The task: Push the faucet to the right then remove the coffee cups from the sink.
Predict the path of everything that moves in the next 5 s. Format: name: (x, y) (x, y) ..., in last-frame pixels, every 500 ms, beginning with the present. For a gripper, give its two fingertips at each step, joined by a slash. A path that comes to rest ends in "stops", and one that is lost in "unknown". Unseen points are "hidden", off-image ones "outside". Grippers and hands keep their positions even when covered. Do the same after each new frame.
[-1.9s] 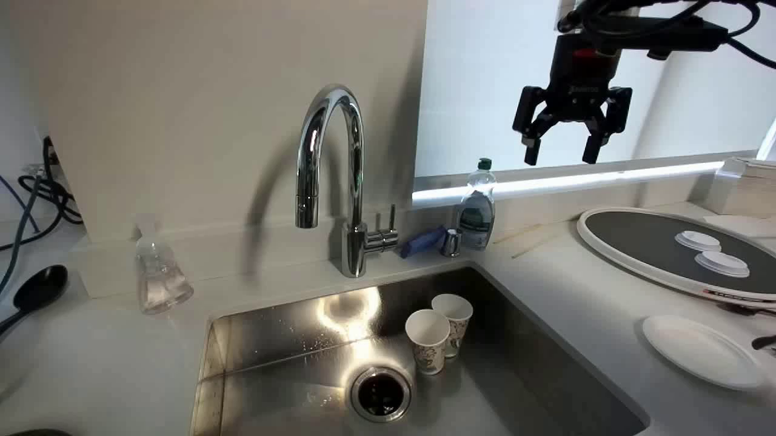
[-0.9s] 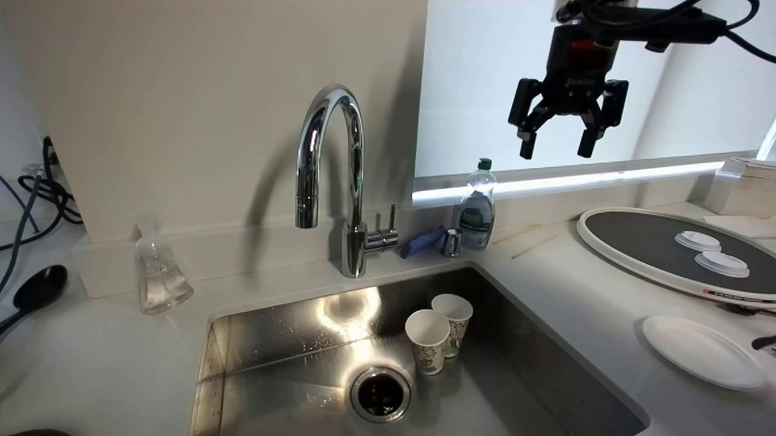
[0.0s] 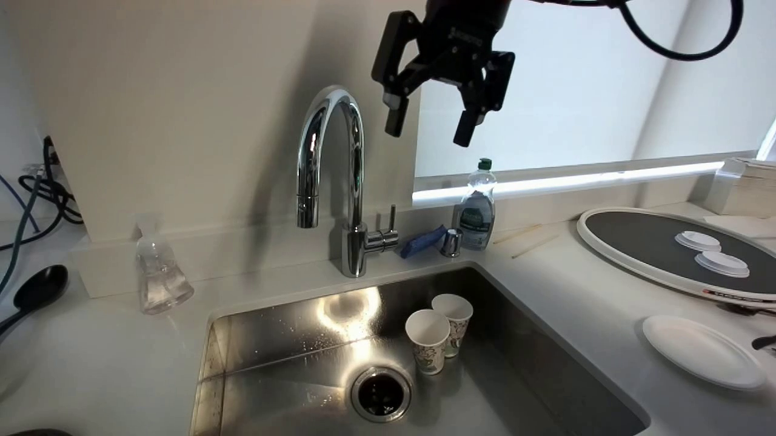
gripper: (460, 144)/(398, 136) (432, 149)/(369, 140) (415, 164)/(346, 159) (397, 150)/(316, 147) (365, 165)/(281, 171) (342, 170)/(263, 182) (343, 176)/(273, 190) (361, 170)/(296, 186) (368, 171)/(303, 185) (375, 172)/(312, 186) (378, 171)/(314, 185)

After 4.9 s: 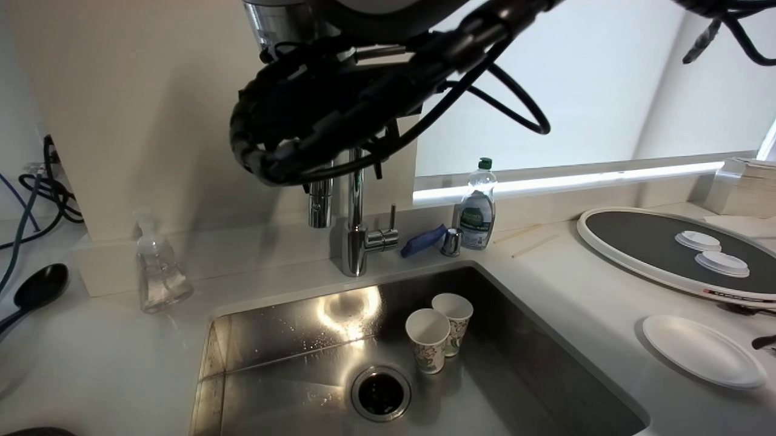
chrome gooseneck faucet: (347, 177) (357, 178) (369, 178) (383, 177) (398, 175) (403, 174) stops
gripper: (377, 172)/(313, 185) (396, 169)/(333, 183) (431, 157)/(370, 171) (461, 155)/(402, 170) (488, 159)/(434, 175) (494, 167)/(445, 185) (500, 160)/(451, 178) (499, 160)/(452, 178) (494, 157)/(447, 174) (506, 158)/(454, 174) (492, 180)/(431, 191)

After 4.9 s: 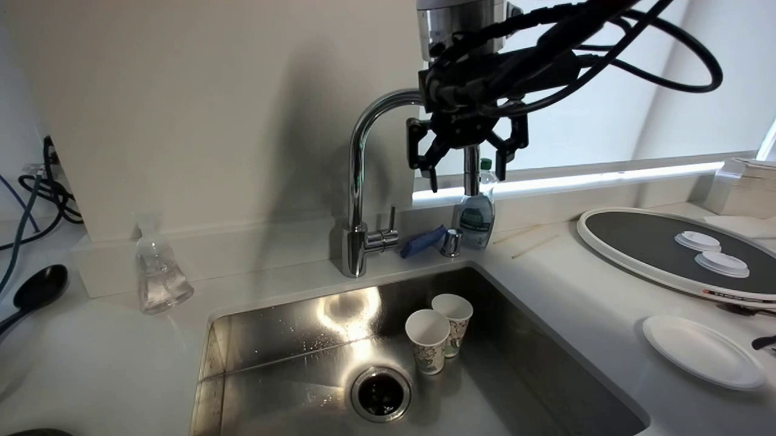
gripper: (499, 175)/(439, 187) (443, 224)/(376, 231) (429, 238)/(363, 243) (422, 253)/(361, 271) (418, 281)/(366, 309) (434, 299)/(388, 328) (434, 299)/(388, 327) (441, 301)/(399, 328) (440, 308)/(402, 334) (450, 309)/(415, 334) (451, 311)/(416, 333)

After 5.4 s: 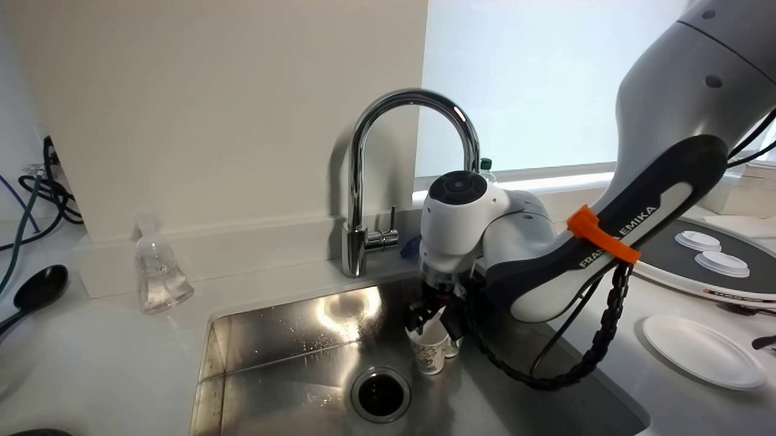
patterned paper coffee cup: (428, 340) (428, 340) (428, 340) (425, 341) (423, 342) (420, 341) (409, 338) (386, 329) (363, 315) (343, 303) (324, 295)
patterned paper coffee cup: (451, 323) (451, 323) (451, 323) (451, 323) (451, 323) (447, 323) (436, 319) (413, 309) (392, 295) (373, 284) (356, 278)
gripper: (452, 308)/(419, 329) (453, 306)/(420, 327) (455, 303)/(422, 323) (448, 310)/(425, 324) (438, 318)/(435, 320) (433, 318)/(432, 319) (422, 315)/(420, 317) (399, 303)/(397, 305) (375, 289)/(373, 290) (357, 275)/(355, 277) (340, 267)/(338, 269)

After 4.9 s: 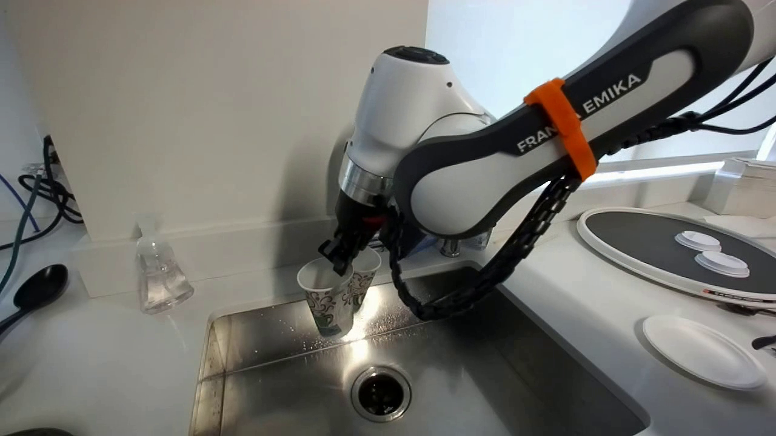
patterned paper coffee cup: (326, 297) (316, 290) (310, 287) (293, 277) (279, 270) (278, 268) (279, 264) (280, 260) stops
patterned paper coffee cup: (358, 280) (348, 274) (342, 271) (328, 264) (318, 258) (318, 256) (319, 254) (319, 251) stops
gripper: (342, 269)/(340, 270) (328, 261)/(326, 262) (327, 261)/(325, 262) (305, 250)/(304, 251) (301, 244)/(299, 245) (299, 244)/(297, 245) (303, 240)/(300, 241) (303, 238)/(301, 239) (302, 237)/(300, 237) (301, 235)/(299, 236) (313, 237)/(295, 243)

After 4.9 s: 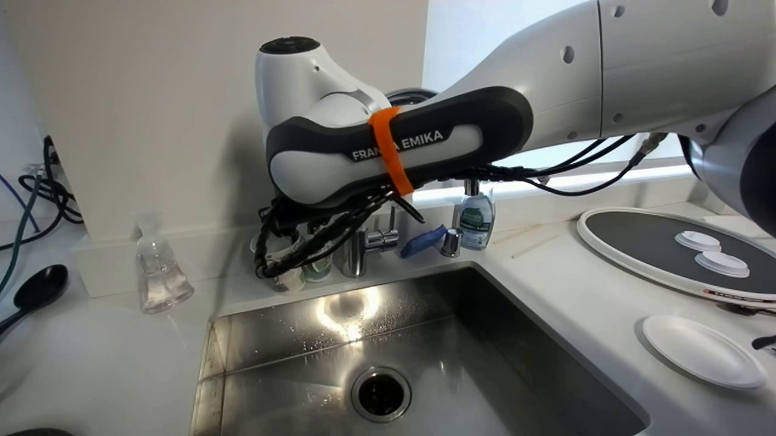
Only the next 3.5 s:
gripper: (312, 237)/(296, 242) (323, 233)/(285, 245) (322, 223)/(279, 234) (321, 216)/(277, 226) (324, 203)/(279, 212) (335, 196)/(291, 206) (348, 199)/(302, 208) (364, 212)/(319, 223)

